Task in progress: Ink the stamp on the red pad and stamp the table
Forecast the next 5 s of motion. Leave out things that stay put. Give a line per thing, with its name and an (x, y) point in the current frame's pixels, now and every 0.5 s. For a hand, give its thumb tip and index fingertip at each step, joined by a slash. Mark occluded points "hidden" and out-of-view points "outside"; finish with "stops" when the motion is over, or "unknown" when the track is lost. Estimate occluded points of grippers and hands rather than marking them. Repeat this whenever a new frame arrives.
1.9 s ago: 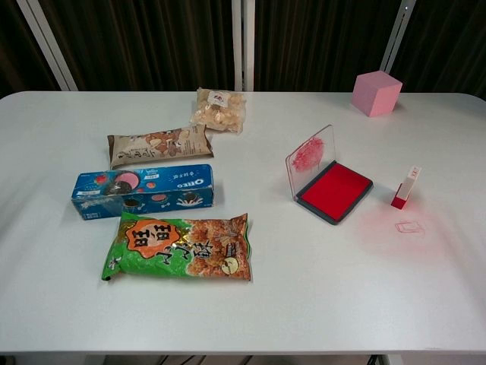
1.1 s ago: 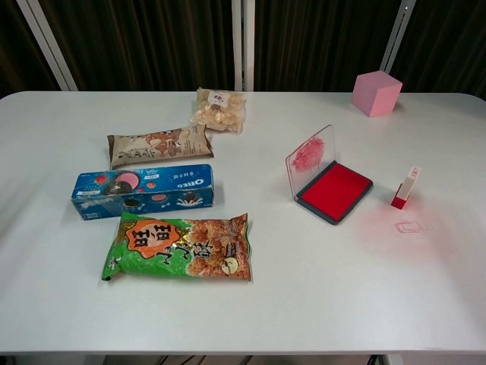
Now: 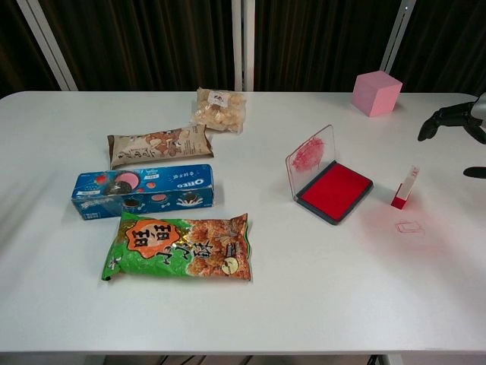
white stamp with red base: (406, 188) (406, 188) (406, 188) (406, 188) (406, 187) (408, 181) (388, 170) (358, 170) (355, 167) (350, 174) (349, 177)
five-fingered robot hand: (464, 173)/(420, 140) (425, 183)/(392, 159) (419, 187)/(395, 168) (414, 189)/(400, 176) (412, 187)/(404, 176) (413, 184)/(407, 173) (393, 172)/(390, 160) (358, 170)/(353, 158) (354, 167)/(349, 155) (349, 173)/(343, 162) (345, 178)/(340, 166)

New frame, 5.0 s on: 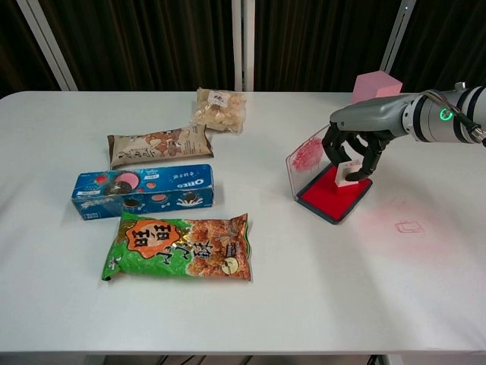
white stamp with red base: (349, 177) (360, 157) (422, 192) (428, 206) (422, 214) (420, 216) (416, 220) (418, 222) (419, 224) (420, 227) (421, 231)
five-fingered robot hand: (345, 178)/(340, 166) (360, 155)/(355, 143) (424, 191)/(419, 177) (429, 206)/(425, 193) (422, 213)/(419, 200) (421, 216)/(416, 204) (424, 216)/(404, 204) (428, 219)/(406, 206) (431, 221)/(406, 208) (431, 224)/(407, 210) (442, 210)/(417, 195)

